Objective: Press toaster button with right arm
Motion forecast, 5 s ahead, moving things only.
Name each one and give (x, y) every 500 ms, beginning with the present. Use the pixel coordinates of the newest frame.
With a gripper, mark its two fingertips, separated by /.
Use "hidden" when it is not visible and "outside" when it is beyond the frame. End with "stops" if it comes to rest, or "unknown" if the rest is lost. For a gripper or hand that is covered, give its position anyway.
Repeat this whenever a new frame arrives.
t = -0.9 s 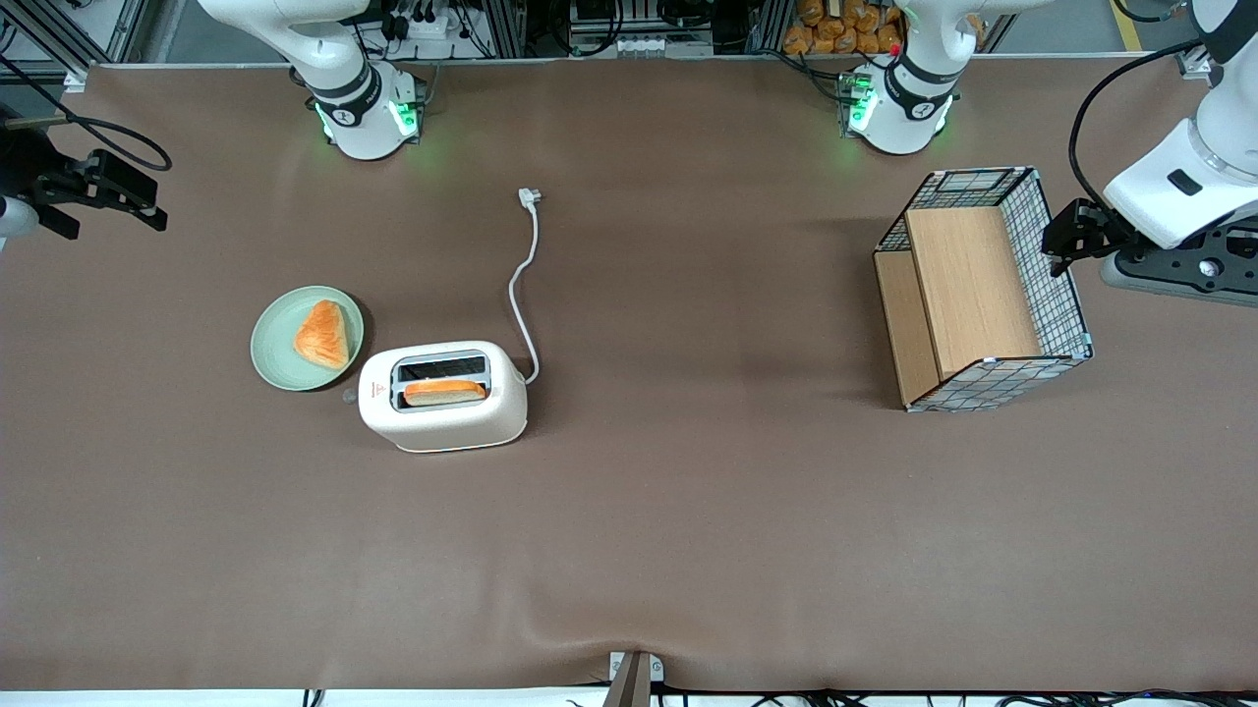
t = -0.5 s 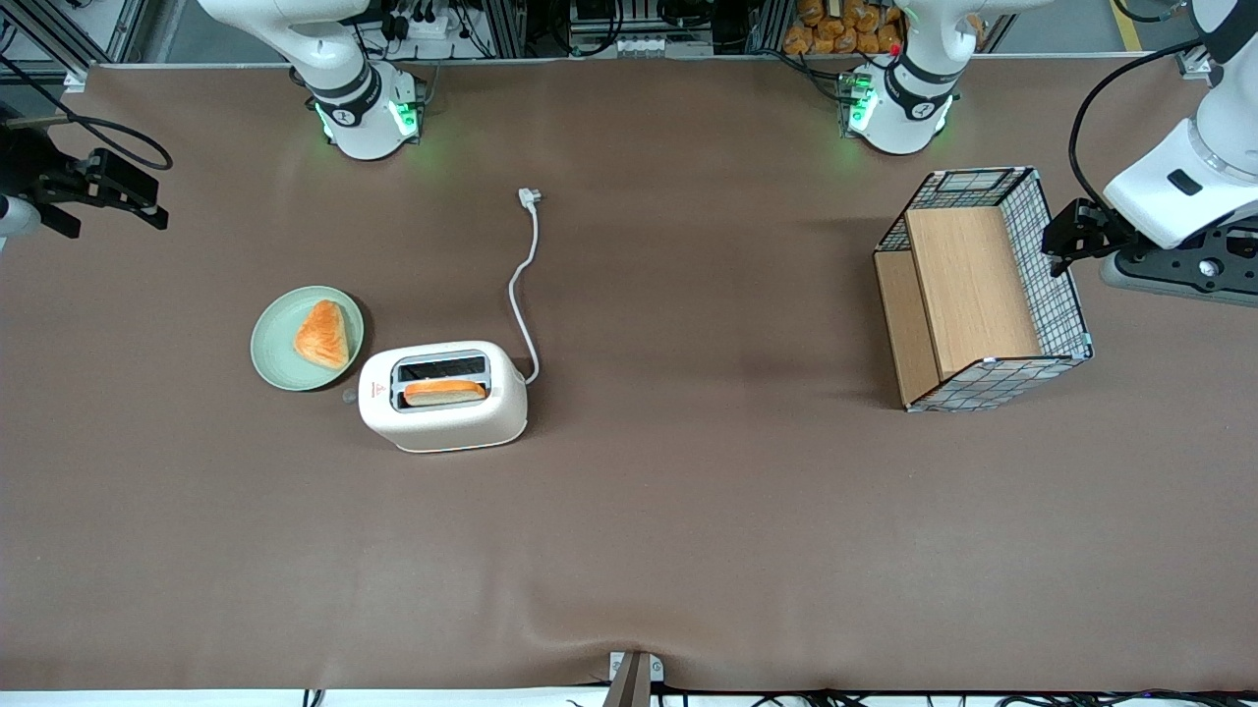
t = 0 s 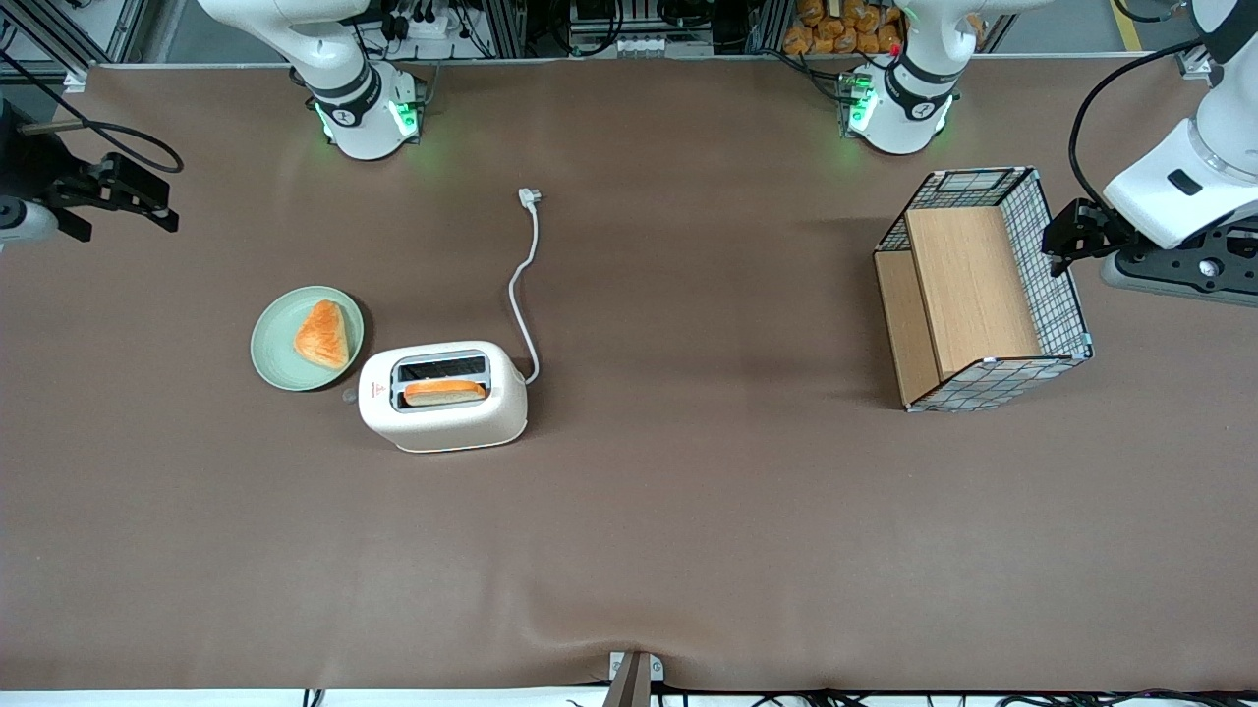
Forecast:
gripper: (95, 234)/(174, 225) (118, 247)/(196, 235) (207, 275)/(224, 271) (254, 314)/(255, 314) (295, 344)/(295, 344) (331, 367)/(331, 367) (351, 378)/(352, 378) (343, 388)/(344, 388) (350, 392)/(350, 392) (357, 396)/(358, 396) (365, 400)/(365, 400)

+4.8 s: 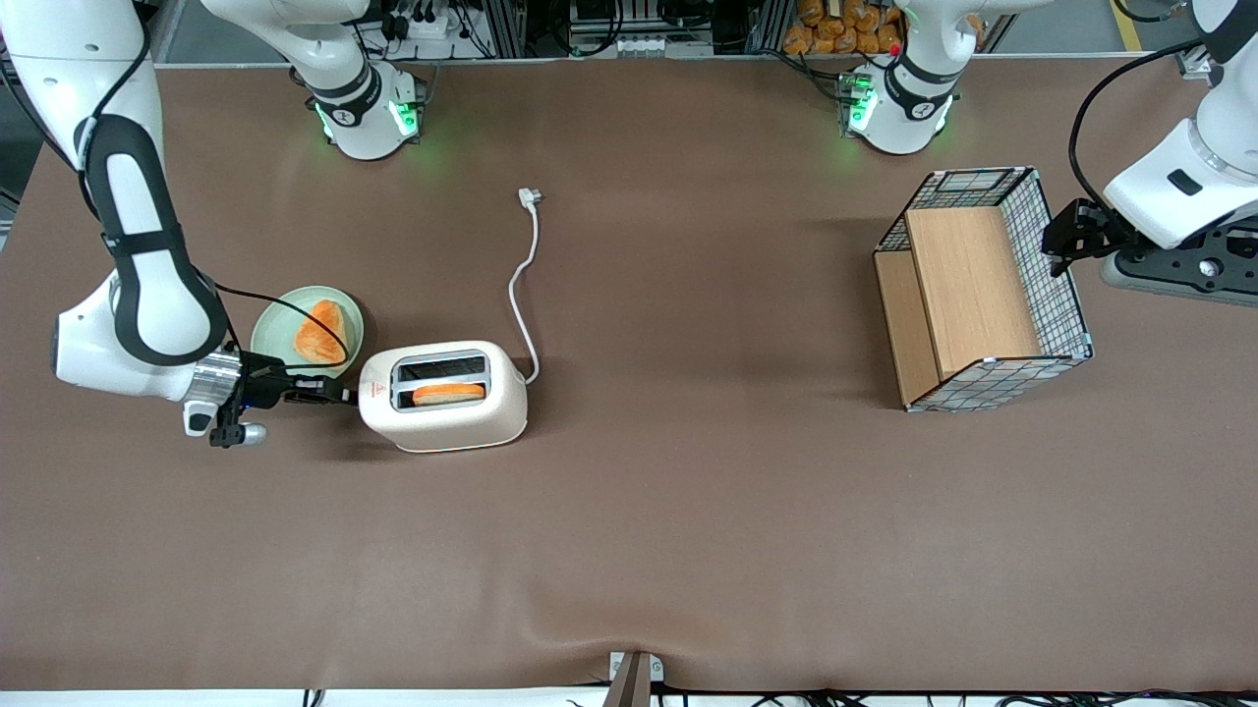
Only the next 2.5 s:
gripper: (362, 399)/(363, 399) (366, 401)/(366, 401) (352, 405)/(353, 405) (230, 388)/(263, 377) (92, 337)/(165, 326) (79, 302)/(160, 297)

